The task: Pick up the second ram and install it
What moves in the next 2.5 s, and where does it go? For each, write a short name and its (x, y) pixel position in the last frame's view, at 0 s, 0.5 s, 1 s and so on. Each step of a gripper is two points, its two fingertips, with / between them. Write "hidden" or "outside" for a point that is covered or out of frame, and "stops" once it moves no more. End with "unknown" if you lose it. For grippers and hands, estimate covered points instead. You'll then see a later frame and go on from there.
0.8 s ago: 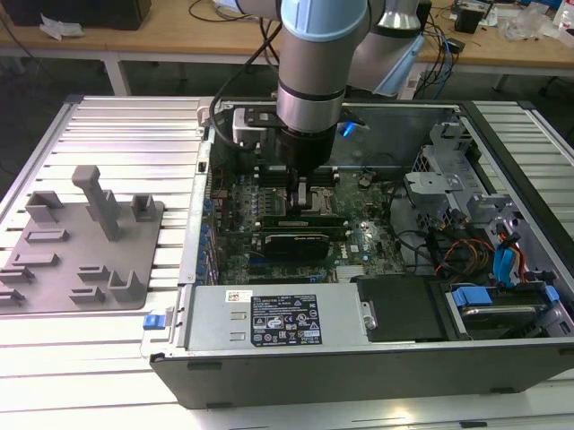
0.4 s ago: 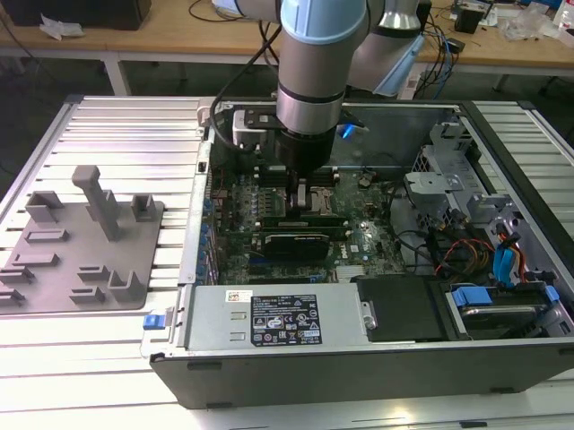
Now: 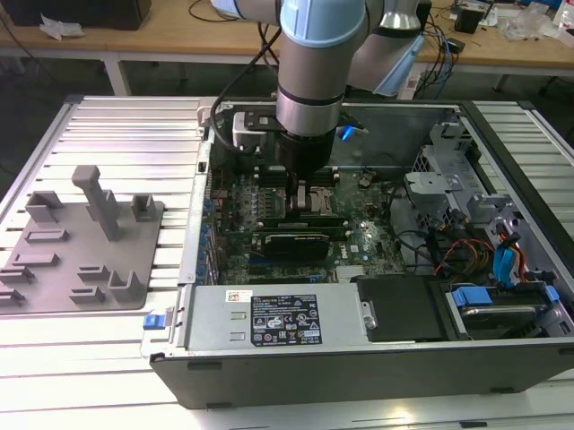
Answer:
gripper: (289, 227)/(289, 227) (289, 227)/(289, 227) (291, 215)/(291, 215) (291, 209)/(291, 209) (307, 209)/(307, 209) (310, 209)/(310, 209)

